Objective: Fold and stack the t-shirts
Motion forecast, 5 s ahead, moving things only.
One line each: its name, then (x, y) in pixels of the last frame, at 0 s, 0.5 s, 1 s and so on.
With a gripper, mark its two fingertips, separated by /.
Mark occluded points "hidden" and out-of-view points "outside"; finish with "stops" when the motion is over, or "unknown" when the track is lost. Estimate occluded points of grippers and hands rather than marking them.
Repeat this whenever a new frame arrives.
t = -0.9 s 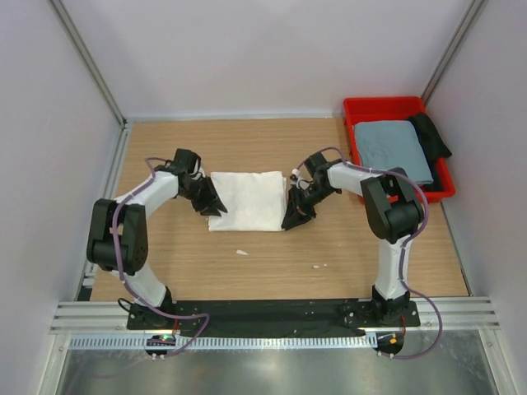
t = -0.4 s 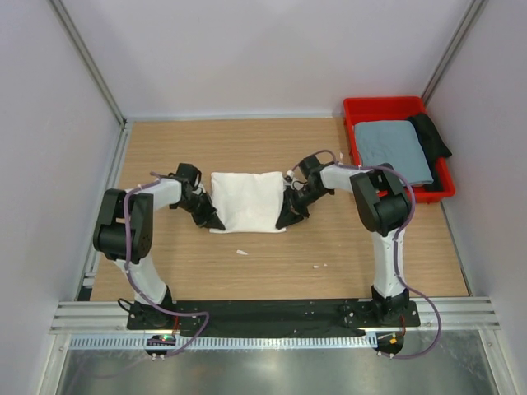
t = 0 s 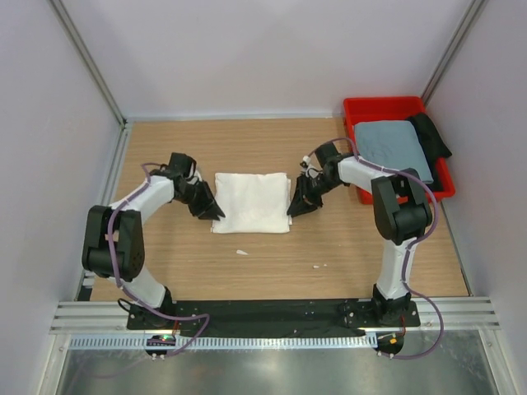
folded white t-shirt: (252, 203) (252, 203) (251, 202) (251, 202) (251, 202) (251, 202) (253, 202) (230, 210) (179, 235) (145, 258) (141, 261)
robot's left gripper: (220, 217)/(224, 215) (238, 183)/(238, 183) (235, 179)/(237, 176) (209, 157)/(225, 149) (211, 180)/(227, 176) (220, 180)/(231, 178) (228, 181)/(228, 180) (194, 204)/(195, 204) (136, 252)/(136, 252) (111, 287)/(111, 286) (103, 292)/(103, 292)
robot's right gripper: (288, 214)/(291, 216) (270, 176)/(270, 177) (282, 171)/(283, 172) (289, 162)/(298, 168) (298, 177)/(308, 182) (298, 183)/(308, 189) (298, 186)/(307, 192) (291, 190)/(301, 196) (264, 208)/(274, 211) (263, 211)/(272, 214) (263, 213)/(272, 216)

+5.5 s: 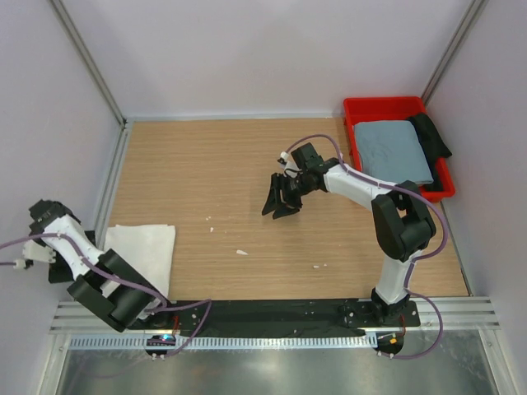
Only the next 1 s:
robot's left gripper: (93, 281)/(93, 254) (195, 195)/(220, 179) (233, 239)/(255, 232)
robot's right gripper: (263, 214)/(273, 217) (266, 215)/(277, 219) (291, 249)/(310, 261)

